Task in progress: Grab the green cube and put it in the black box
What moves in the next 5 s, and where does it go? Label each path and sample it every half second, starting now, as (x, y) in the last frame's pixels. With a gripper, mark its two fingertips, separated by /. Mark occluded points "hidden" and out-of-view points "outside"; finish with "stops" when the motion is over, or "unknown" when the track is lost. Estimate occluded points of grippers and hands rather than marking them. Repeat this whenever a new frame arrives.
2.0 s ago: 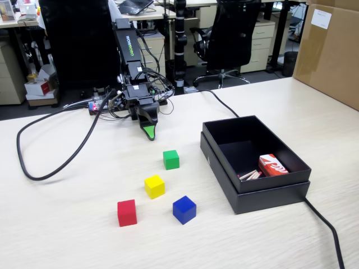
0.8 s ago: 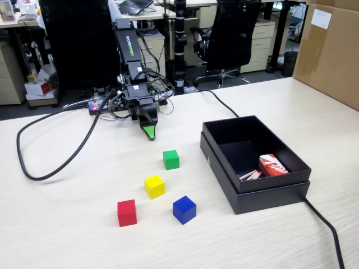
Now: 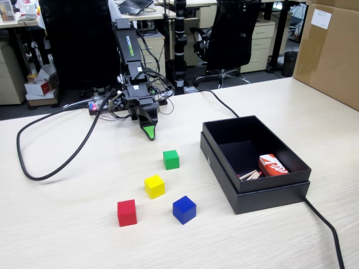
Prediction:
green cube: (171, 160) (171, 160) (171, 160) (171, 160) (171, 160) (171, 160) (171, 160) (171, 158) (191, 145) (215, 128) (225, 131)
black robot gripper: (151, 140)/(153, 138) (151, 140)/(153, 138) (151, 140)/(153, 138) (154, 138)/(157, 138) (159, 136)/(163, 137) (164, 134)/(170, 136) (169, 153)/(174, 161) (170, 159)/(174, 167) (189, 146)/(196, 152) (214, 129)/(223, 133) (223, 132)/(233, 136)

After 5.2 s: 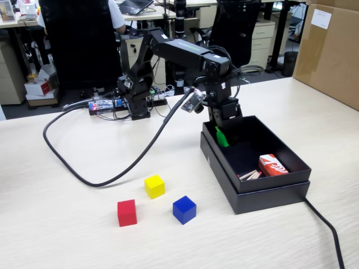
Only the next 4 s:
green cube: (225, 138) (230, 153) stops
black robot gripper: (223, 139)/(232, 143) (218, 134)/(233, 133) (184, 112)/(195, 104) (146, 127)/(149, 120) (142, 138)/(145, 134) (141, 141)/(142, 140) stops

